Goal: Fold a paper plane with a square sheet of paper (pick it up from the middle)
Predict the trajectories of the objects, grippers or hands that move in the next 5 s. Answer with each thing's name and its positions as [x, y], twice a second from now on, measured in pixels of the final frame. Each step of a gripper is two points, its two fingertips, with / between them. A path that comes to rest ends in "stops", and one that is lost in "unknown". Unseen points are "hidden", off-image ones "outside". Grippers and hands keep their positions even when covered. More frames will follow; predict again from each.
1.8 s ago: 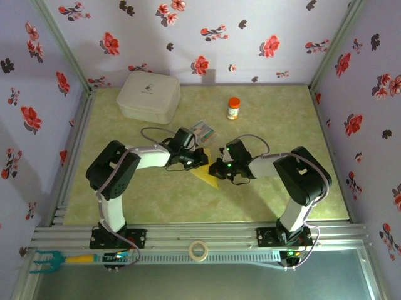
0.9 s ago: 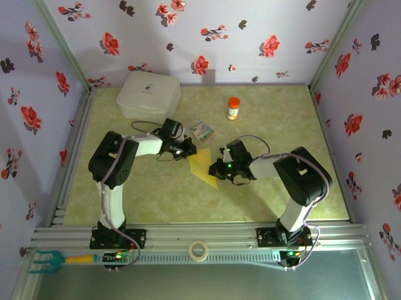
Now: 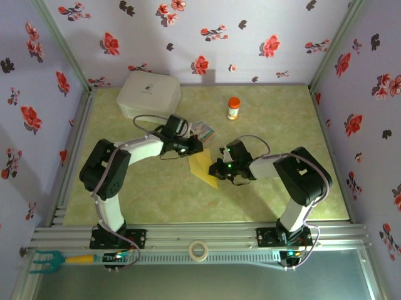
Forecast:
robot's left gripper: [202, 149]/[203, 149] [208, 163]/[208, 163] stops
robot's right gripper: [209, 174]/[209, 174] [209, 175]/[209, 175] [209, 182]/[210, 183] [212, 184]/[213, 185] [214, 186]/[214, 186] [218, 186]/[221, 188] [217, 185]/[222, 188] stops

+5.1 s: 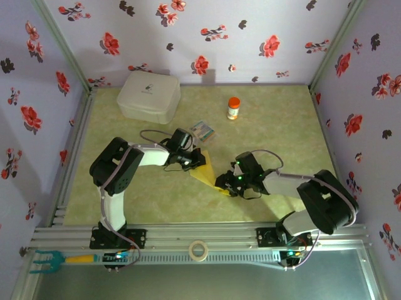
yellow folded paper: [202, 168] [202, 168] [202, 168] [203, 169] [203, 169] [208, 165] [217, 158] [227, 151] [233, 148] [231, 155] [229, 163]
robot's left gripper: [206, 164]/[206, 164] [206, 164]/[206, 164] [205, 164]/[205, 164] [205, 164]/[205, 164] [205, 164]/[205, 164] [204, 157]/[208, 155] [196, 146]/[200, 145] [185, 143]/[189, 141] [168, 138]/[175, 137] [164, 142]/[171, 140] [157, 145]/[164, 143]
robot's right gripper: [215, 186]/[220, 190] [216, 188]/[221, 191] [214, 183]/[218, 187] [212, 177]/[216, 180] [213, 177]/[215, 179] [214, 178]/[215, 178] [225, 170]/[226, 171] [233, 167]/[233, 167] [242, 163]/[243, 163] [246, 163]/[246, 163] [227, 181]/[229, 180]

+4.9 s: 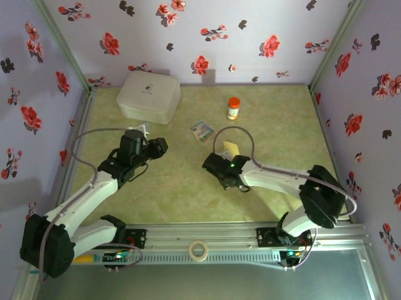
yellow folded paper: [230, 161] [226, 172] [224, 171] [222, 172] [220, 173] [219, 174] stops
robot's left gripper: [158, 144]/[165, 142] [157, 147]/[164, 144] [166, 150]/[170, 148] [166, 150]/[170, 148] [170, 151]/[173, 149] [178, 151]/[180, 150] [187, 152]/[189, 151] [196, 150]/[197, 149] [212, 155]/[213, 154] [218, 160]/[219, 159] [213, 167]/[213, 167]
robot's right gripper: [233, 175]/[234, 175] [216, 176]/[226, 174] [222, 174]/[224, 175] [217, 177]/[218, 178] [213, 177]/[214, 178] [216, 177]/[217, 178] [215, 179]/[215, 179] [223, 170]/[224, 170] [235, 174]/[236, 175] [232, 176]/[234, 178] [229, 177]/[234, 181]

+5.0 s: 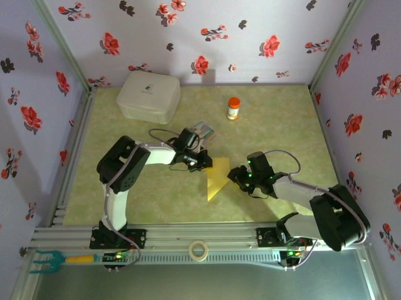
robot's left gripper: [213, 167]/[213, 167] [213, 167]/[213, 167] [213, 167]/[213, 167] [213, 167]/[213, 167] [213, 167]/[214, 166] [211, 162]/[216, 161] [215, 180]/[222, 184] [213, 181]/[219, 187] [212, 181]/[216, 186] stops
robot's right gripper: [229, 177]/[234, 181] [225, 173]/[229, 177] [225, 166]/[229, 171] [222, 166]/[225, 170] [224, 167]/[224, 167] [227, 166]/[227, 166] stops

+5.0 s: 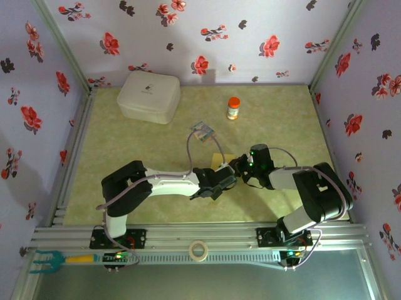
robot's right gripper: [228, 166]/[228, 166] [234, 161]/[237, 167] [242, 160]/[246, 167] [239, 163]/[242, 167] [227, 170]/[228, 171] [222, 168]/[223, 169] [224, 167]/[224, 167] [221, 166]/[221, 167] stops

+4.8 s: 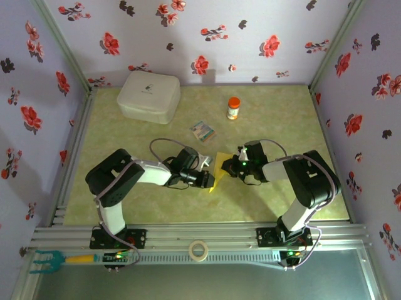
robot's left gripper: [214, 184]/[216, 184] [214, 187]/[214, 187] [214, 189]/[214, 189] [213, 190]/[214, 190] [213, 191]/[213, 191] [212, 192]/[212, 192] [207, 198]/[210, 198] [222, 178]/[222, 178] [224, 179]/[224, 179] [222, 182]/[222, 182] [216, 187]/[216, 187]

